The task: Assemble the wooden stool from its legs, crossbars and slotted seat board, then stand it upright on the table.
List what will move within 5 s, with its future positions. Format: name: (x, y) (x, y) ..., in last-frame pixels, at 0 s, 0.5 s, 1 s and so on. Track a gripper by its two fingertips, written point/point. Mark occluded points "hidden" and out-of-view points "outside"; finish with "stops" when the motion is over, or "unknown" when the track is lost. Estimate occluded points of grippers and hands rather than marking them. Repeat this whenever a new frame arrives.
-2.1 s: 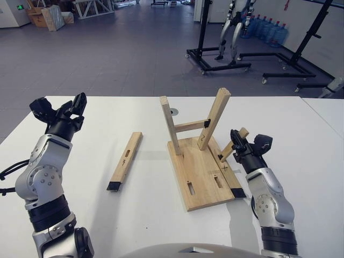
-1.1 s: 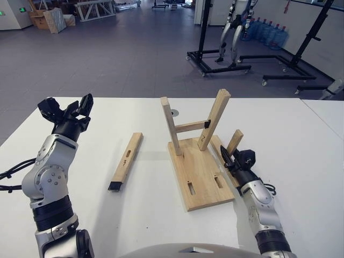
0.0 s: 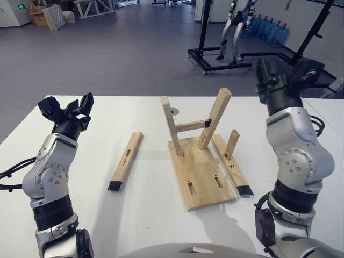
wooden leg with crossbar: (231, 160) (230, 160) (230, 160) (229, 158) (229, 158) (228, 158) (226, 158) (260, 138) (256, 123) (220, 114) (185, 106)
left gripper: (78, 99)/(91, 92) (80, 99)/(93, 93) (81, 99)/(95, 92) (81, 100)/(95, 94) (80, 106)/(95, 99) (87, 122)/(105, 115) (91, 129)/(110, 122) (98, 114)/(109, 110) (115, 101)/(119, 96) (138, 92)/(138, 83) (160, 82)/(156, 71)
right gripper: (261, 59)/(278, 63) (246, 89)/(260, 89) (246, 97)/(260, 97) (246, 105)/(260, 105) (249, 119)/(264, 115) (228, 154)/(244, 148) (222, 173)/(236, 166) (254, 156)/(264, 153) (250, 147)/(258, 144) (219, 146)/(226, 140) (188, 146)/(194, 136)

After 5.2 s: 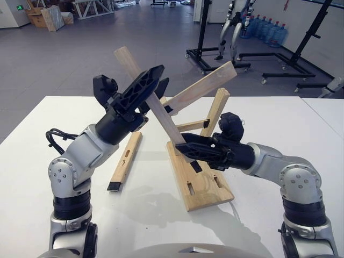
wooden stool seat with two legs: (198, 157) (198, 157) (198, 157) (197, 157) (197, 157) (197, 157) (197, 157) (197, 157) (197, 157) (196, 154) (194, 150)
wooden leg with crossbar: (171, 103) (169, 110) (170, 118) (183, 129) (187, 149) (191, 149) (193, 149) (193, 150) (193, 151) (196, 155) (199, 159)
left gripper: (169, 78)/(164, 66) (165, 90)/(164, 82) (165, 101)/(170, 99) (181, 114)/(190, 119) (186, 133)/(193, 140) (190, 133)/(198, 140) (193, 134)/(201, 141) (193, 135)/(201, 143) (193, 136)/(201, 144) (196, 142)/(203, 153) (200, 149)/(207, 163)
right gripper: (175, 146)/(181, 134) (178, 152)/(180, 138) (189, 156)/(189, 141) (224, 156)/(228, 146) (224, 167)/(229, 159) (218, 168)/(222, 159) (213, 169)/(217, 160) (212, 170)/(216, 160) (211, 170)/(215, 161) (217, 175)/(221, 166) (224, 182)/(230, 173)

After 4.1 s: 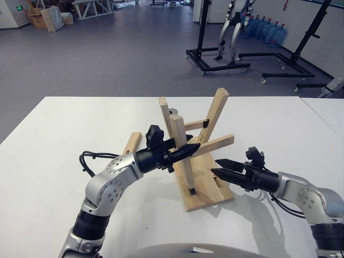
wooden stool seat with two legs: (197, 157) (195, 153) (193, 149) (197, 149) stops
wooden leg with crossbar: (193, 152) (196, 156) (199, 160) (204, 163) stops
slotted wooden leg marked 3: (125, 161) (125, 162) (126, 162) (126, 162) (126, 162) (124, 161) (127, 161) (103, 135) (145, 100) (194, 64) (196, 62)
left gripper: (193, 136)/(200, 145) (197, 143)/(204, 155) (200, 150)/(207, 165) (193, 164)/(201, 180) (149, 156)/(162, 170) (115, 156)/(133, 163) (117, 162)/(132, 165) (94, 141)/(109, 141) (138, 115)/(148, 113) (188, 89)/(194, 85) (187, 91)/(193, 88)
right gripper: (211, 170)/(215, 161) (218, 177)/(223, 167) (225, 184)/(231, 174) (223, 187)/(231, 178) (224, 190)/(231, 181) (224, 191)/(231, 182) (222, 189)/(229, 181) (228, 183)/(235, 176) (211, 94)/(206, 100) (192, 0)/(174, 18) (190, 9)/(179, 26)

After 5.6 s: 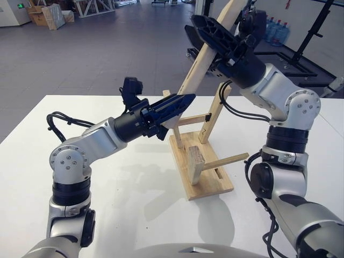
wooden stool seat with two legs: (199, 149) (199, 149) (199, 149) (198, 149) (199, 149) (201, 148) (202, 146) (202, 146) (202, 146) (202, 143) (200, 138)
wooden leg with crossbar: (205, 163) (205, 163) (205, 163) (204, 163) (206, 163) (213, 163) (206, 160) (202, 158) (205, 159) (201, 154) (190, 145)
slotted wooden leg marked 3: (201, 66) (202, 72) (220, 67) (238, 62) (251, 58) (242, 55) (242, 54) (243, 54) (241, 54) (248, 72) (260, 100)
left gripper: (187, 97)/(196, 95) (179, 97)/(195, 99) (178, 121)/(192, 131) (177, 144)/(189, 162) (178, 165)/(189, 189) (189, 172)/(199, 196) (169, 164)/(180, 186) (172, 162)/(183, 185) (187, 167)/(195, 192) (175, 164)/(184, 186) (150, 155)/(162, 174)
right gripper: (191, 16)/(185, 26) (192, 28)/(188, 34) (210, 26)/(207, 34) (228, 24)/(226, 33) (240, 22)/(240, 32) (229, 20)/(230, 29) (229, 19)/(231, 29) (230, 18)/(232, 28) (228, 19)/(230, 29) (234, 40)/(236, 46) (245, 74)/(248, 73)

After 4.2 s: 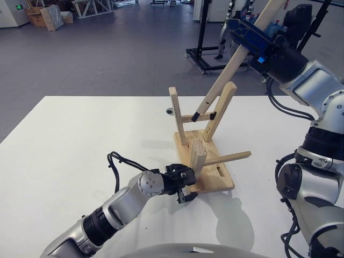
wooden stool seat with two legs: (203, 146) (201, 141) (199, 136) (198, 132) stops
wooden leg with crossbar: (207, 159) (196, 150) (185, 142) (177, 135) stops
slotted wooden leg marked 3: (240, 55) (252, 83) (264, 112) (260, 139) (248, 137) (242, 140) (241, 140) (240, 140) (238, 141) (237, 145) (236, 145)
left gripper: (190, 169)/(198, 193) (165, 160)/(175, 181) (139, 152)/(152, 169) (121, 142)/(136, 157) (124, 145)/(138, 159) (125, 146)/(139, 160) (126, 145)/(140, 160) (127, 145)/(141, 161) (129, 145)/(143, 161) stops
right gripper: (227, 20)/(229, 30) (238, 53)/(241, 57) (249, 87)/(253, 84) (243, 122)/(251, 113) (239, 113)/(242, 109) (233, 124)/(241, 116) (232, 124)/(239, 115) (231, 124)/(237, 115) (230, 125)/(236, 115) (229, 130)/(234, 121) (228, 131)/(232, 121)

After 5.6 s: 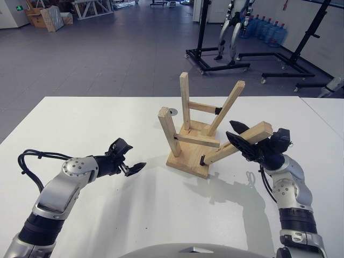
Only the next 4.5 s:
wooden stool seat with two legs: (199, 132) (199, 132) (199, 132) (199, 132) (198, 132) (198, 132) (199, 132) (196, 131) (192, 129) (189, 127)
wooden leg with crossbar: (179, 135) (179, 135) (179, 135) (179, 135) (177, 135) (177, 135) (178, 135) (174, 133) (170, 131) (167, 128)
slotted wooden leg marked 3: (236, 143) (234, 140) (234, 141) (233, 142) (232, 144) (230, 145) (225, 146) (219, 145) (212, 143) (206, 140)
left gripper: (133, 147)/(146, 163) (134, 147)/(147, 163) (134, 147)/(148, 163) (135, 147)/(148, 163) (136, 147)/(149, 163) (136, 148)/(149, 164) (136, 148)/(149, 164) (123, 123)/(140, 136) (149, 99)/(170, 105) (180, 82)/(202, 81)
right gripper: (226, 132)/(230, 121) (222, 130)/(226, 118) (222, 130)/(227, 119) (222, 131)/(227, 120) (220, 132)/(225, 121) (217, 135)/(221, 124) (210, 137)/(214, 125) (203, 136)/(208, 124) (196, 132)/(202, 122) (190, 130)/(197, 119)

